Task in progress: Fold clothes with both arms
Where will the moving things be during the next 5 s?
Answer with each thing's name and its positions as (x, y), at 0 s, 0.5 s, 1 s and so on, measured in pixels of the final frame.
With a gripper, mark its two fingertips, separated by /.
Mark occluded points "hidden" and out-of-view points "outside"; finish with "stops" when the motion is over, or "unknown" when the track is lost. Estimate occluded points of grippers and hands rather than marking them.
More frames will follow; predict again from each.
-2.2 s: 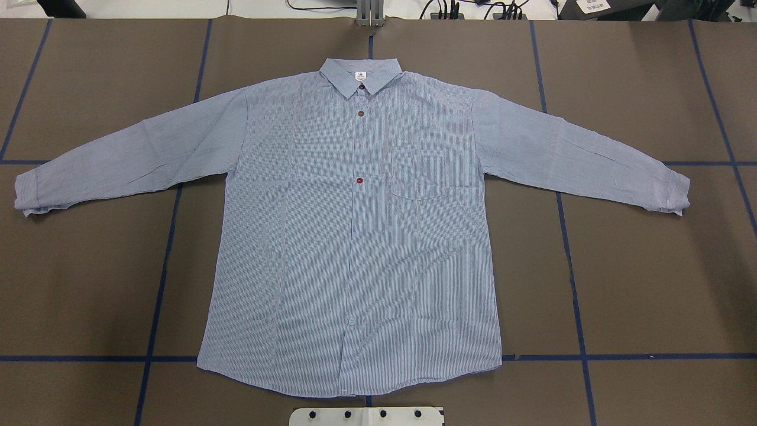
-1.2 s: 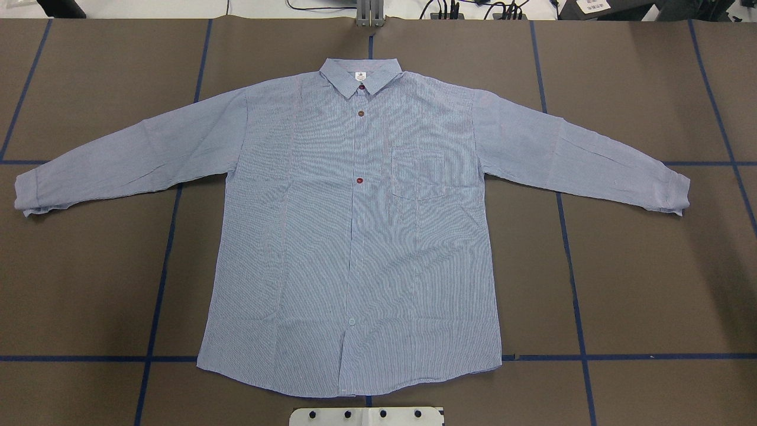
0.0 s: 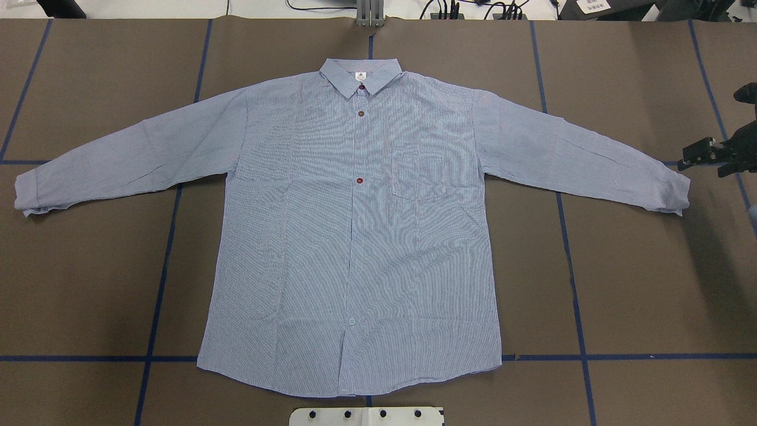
light blue striped shirt: (352, 219) (352, 219) (352, 219) (352, 219) (352, 219) (352, 219) (352, 219) (356, 219) (350, 220) (344, 220) (337, 221)
robot's right gripper: (680, 167)/(717, 173) (674, 174)/(709, 181) (664, 181)/(697, 187) (665, 180)/(694, 185) (665, 176)/(693, 181) (665, 174)/(691, 179) (667, 176)/(691, 180) (676, 177)/(678, 177) (664, 155)/(665, 156) (582, 118)/(583, 118) (475, 89)/(477, 90)

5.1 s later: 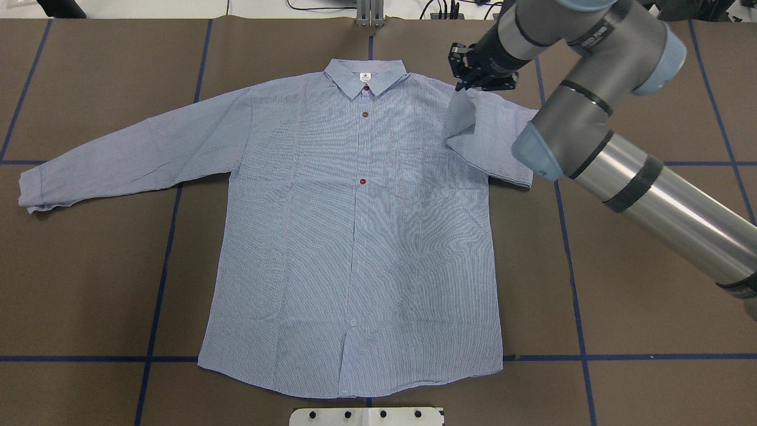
robot's left gripper: outside outside outside outside outside outside outside outside/(31, 144) (0, 143)/(35, 153) (12, 158)/(40, 164) (14, 168)/(39, 173)
robot's right gripper: (455, 88)/(457, 88) (369, 87)/(371, 87) (320, 100)/(322, 101) (303, 108)/(305, 109) (286, 101)/(312, 112) (276, 91)/(319, 112) (298, 92)/(340, 115) (312, 94)/(354, 117) (317, 96)/(358, 118) (320, 99)/(361, 121) (318, 102)/(359, 124)

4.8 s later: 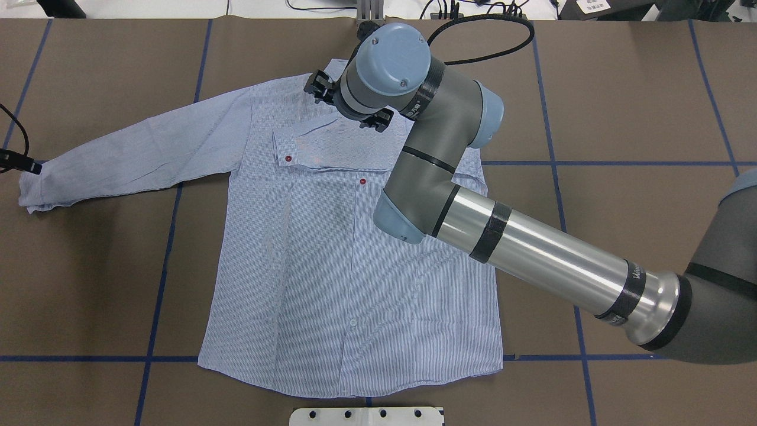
light blue striped shirt: (328, 225) (328, 225) (328, 225) (328, 225) (328, 225) (330, 226) (336, 226) (349, 230) (355, 235) stops
robot's left gripper: (15, 165)/(40, 171) (15, 170)/(38, 175) (18, 173)/(37, 177) (24, 176)/(35, 178) (36, 183)/(36, 183) (58, 175)/(58, 175) (122, 105)/(122, 105) (244, 85)/(245, 85) (364, 85)/(364, 85) (399, 92)/(399, 92) (415, 98)/(415, 98)
robot's right gripper: (320, 101)/(360, 123) (315, 103)/(356, 125) (313, 102)/(355, 125) (311, 101)/(353, 124) (312, 101)/(353, 124) (347, 111)/(388, 134) (432, 115)/(471, 135) (515, 116)/(555, 130) (628, 113)/(669, 120) (645, 116)/(685, 123) (646, 117)/(686, 124)

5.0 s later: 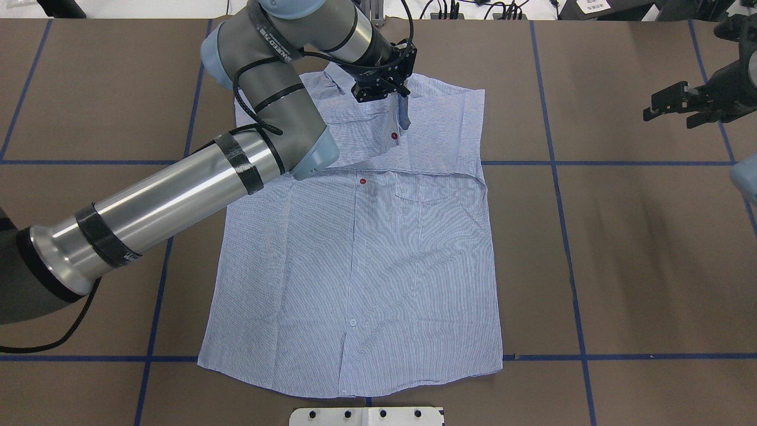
robot's left gripper: (414, 97)/(414, 97) (426, 104)/(436, 95) (418, 108)/(446, 83) (366, 130)/(393, 107) (281, 137)/(308, 119) (263, 137)/(290, 120) (260, 139)/(287, 122) (260, 138)/(287, 122) (255, 140)/(282, 124) (209, 192)/(236, 176) (194, 273)/(225, 262)
robot's right gripper: (646, 117)/(686, 124) (647, 120)/(688, 128) (625, 117)/(665, 129) (536, 153)/(574, 177) (496, 250)/(533, 281) (480, 334)/(516, 367) (479, 349)/(514, 379) (483, 352)/(507, 373) (494, 359)/(494, 360) (493, 353)/(493, 354) (494, 349)/(494, 350)

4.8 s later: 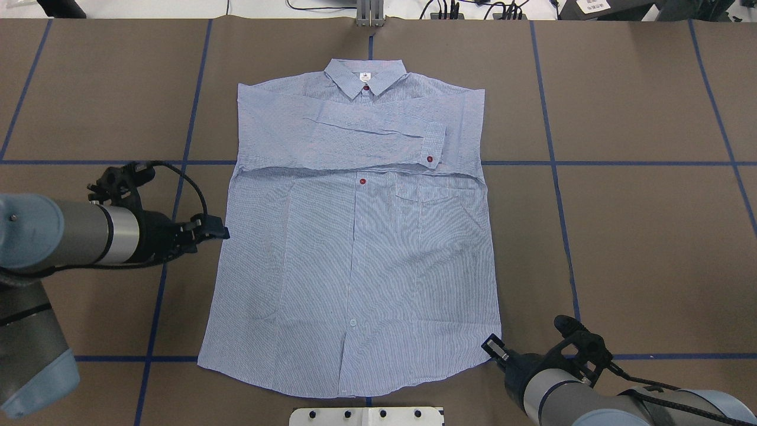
light blue striped shirt: (356, 235) (356, 235) (356, 235) (356, 235) (356, 235) (356, 235) (356, 236) (355, 235) (357, 222) (359, 209) (359, 194)
robot's left gripper: (198, 243)/(228, 231) (191, 309)/(219, 300) (189, 347)/(214, 338) (192, 360)/(216, 351) (195, 363)/(218, 354) (198, 362)/(216, 356) (208, 361)/(209, 361) (206, 367)/(207, 366) (203, 326)/(204, 325) (204, 287)/(205, 286) (200, 263)/(201, 263)
robot's right gripper: (493, 349)/(494, 350) (494, 350)/(494, 351) (493, 350)/(493, 351) (493, 350)/(494, 351) (494, 350)/(495, 351) (494, 350)/(495, 350) (493, 349)/(494, 349) (501, 330)/(502, 330) (513, 300)/(514, 301) (520, 280)/(521, 281) (522, 261)/(523, 261)

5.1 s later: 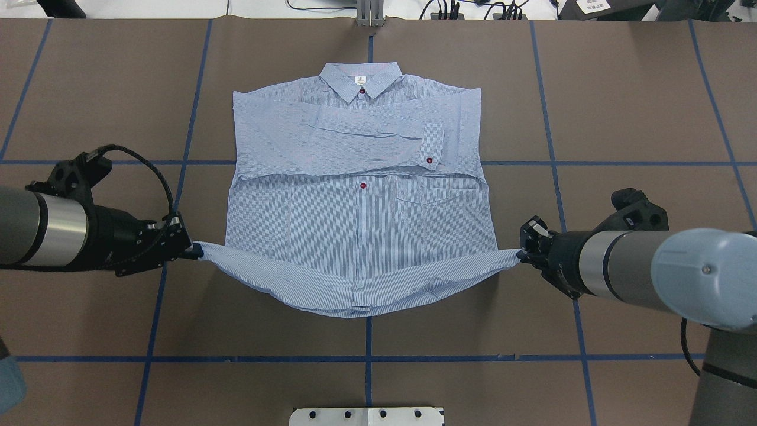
light blue striped shirt: (358, 191) (361, 162) (363, 149) (359, 148) stops
robot's left gripper: (201, 249)/(202, 248) (214, 139)/(215, 138) (214, 94)/(214, 93) (217, 89)/(218, 89) (226, 85)/(226, 85) (228, 79)/(229, 78) (228, 76)/(232, 73) (218, 75)/(236, 63) (189, 81)/(208, 70) (165, 84)/(184, 73) (153, 80)/(172, 68)
robot's right gripper: (521, 252)/(522, 252) (511, 168)/(512, 168) (516, 102)/(517, 102) (496, 80)/(497, 81) (489, 82)/(489, 83) (484, 85)/(485, 85) (472, 84)/(475, 87) (449, 60)/(478, 82) (426, 100)/(443, 113) (454, 146)/(456, 148) (464, 158)/(485, 173)

